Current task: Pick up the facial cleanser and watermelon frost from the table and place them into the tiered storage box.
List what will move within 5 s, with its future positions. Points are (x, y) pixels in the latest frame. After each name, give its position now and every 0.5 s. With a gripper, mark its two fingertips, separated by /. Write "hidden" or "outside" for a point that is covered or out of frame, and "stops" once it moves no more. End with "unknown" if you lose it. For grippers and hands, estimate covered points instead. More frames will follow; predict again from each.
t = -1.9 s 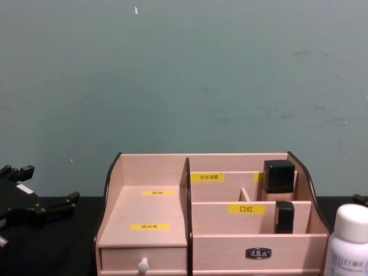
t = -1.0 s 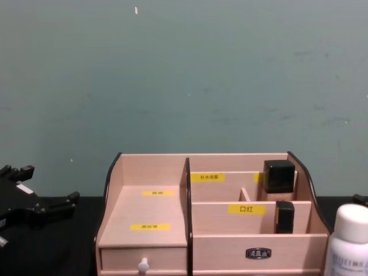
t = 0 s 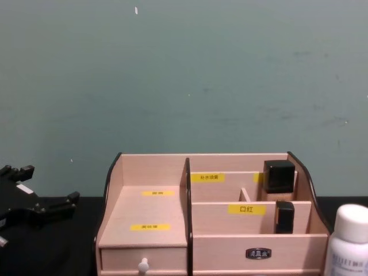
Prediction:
white spray bottle: (347, 269) (347, 269) (347, 269) (347, 269) (347, 269) (347, 269) (347, 269) (347, 268) (348, 266) (348, 263) (316, 229)
right gripper: outside outside outside outside outside (338, 275)/(367, 248) (328, 268)/(367, 242) (325, 267)/(367, 242) (327, 264)/(364, 244) (330, 261)/(361, 246) (298, 225)/(328, 212)

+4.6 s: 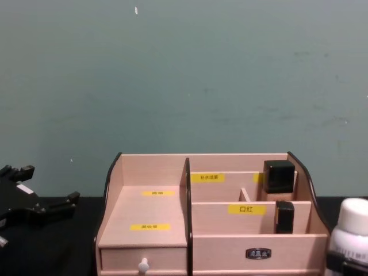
white spray bottle: (348, 263) (308, 220) (268, 178) (235, 144) (233, 143) (231, 142) (231, 154) (228, 166) (227, 171) (223, 176) (218, 182)
right gripper: (330, 260)/(360, 246) (290, 217)/(320, 204) (250, 173)/(280, 162) (218, 137)/(248, 128) (216, 136)/(245, 128) (213, 136)/(241, 127) (213, 146)/(241, 137) (211, 159)/(239, 150) (210, 164)/(239, 155) (212, 157)/(243, 146) (213, 151)/(248, 137)

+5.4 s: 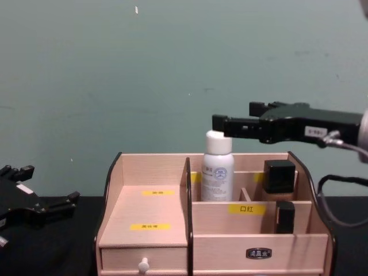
right gripper: (216, 122)/(252, 109) (239, 151)/(282, 133) (265, 243)/(316, 211) outside outside outside (256, 275)/(296, 275) (249, 275)/(289, 275) (243, 275)/(283, 275) (241, 275)/(280, 275) (240, 275)/(278, 275)

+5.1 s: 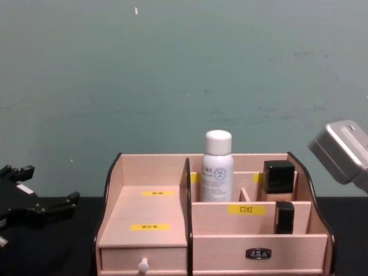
cream jar with blue lid: hidden hidden (251, 275) (209, 230) (167, 184) (156, 179) (155, 183) (154, 188) (152, 193) (152, 197) (152, 197)
right gripper: (240, 275)/(278, 275) (241, 275)/(270, 275) (236, 275)/(272, 275) (191, 228)/(228, 219) (147, 181)/(183, 162) (136, 176)/(171, 156) (136, 181)/(170, 162) (136, 185)/(169, 166) (134, 189)/(168, 170) (133, 192)/(169, 171) (130, 172)/(171, 151)

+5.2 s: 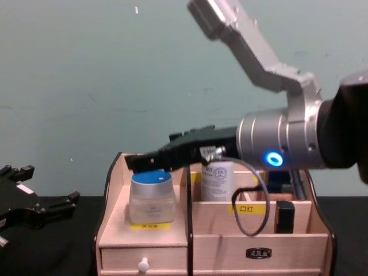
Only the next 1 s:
right gripper: (128, 163)/(172, 140) (179, 106)/(225, 86) (283, 115)/(324, 98)

